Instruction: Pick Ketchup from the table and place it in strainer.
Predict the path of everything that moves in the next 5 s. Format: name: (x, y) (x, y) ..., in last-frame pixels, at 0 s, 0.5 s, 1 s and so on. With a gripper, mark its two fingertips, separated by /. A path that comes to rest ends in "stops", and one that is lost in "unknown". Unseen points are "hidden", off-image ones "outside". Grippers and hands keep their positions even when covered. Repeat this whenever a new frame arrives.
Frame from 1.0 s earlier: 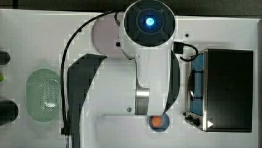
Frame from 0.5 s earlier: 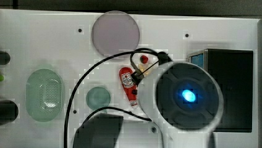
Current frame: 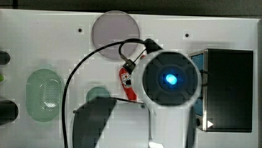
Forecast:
red ketchup bottle: (129, 85) hidden hidden (129, 85) (129, 85) (129, 85) hidden hidden (120, 92) (81, 93) (51, 94)
gripper: (154, 90)/(133, 72) (141, 86)/(120, 83) (141, 82)/(122, 84) (142, 81)/(125, 85) (138, 84)/(122, 88) (136, 83)/(125, 85) (138, 83)/(127, 85) (148, 79)/(133, 81) (132, 78)/(116, 80) (86, 88)/(70, 89) (54, 94)/(38, 95)

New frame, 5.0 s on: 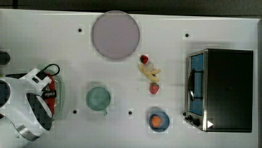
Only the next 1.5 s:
gripper: (53, 94)/(37, 96) (45, 96)/(31, 95) (53, 97)/(33, 94) (54, 92)/(34, 88)

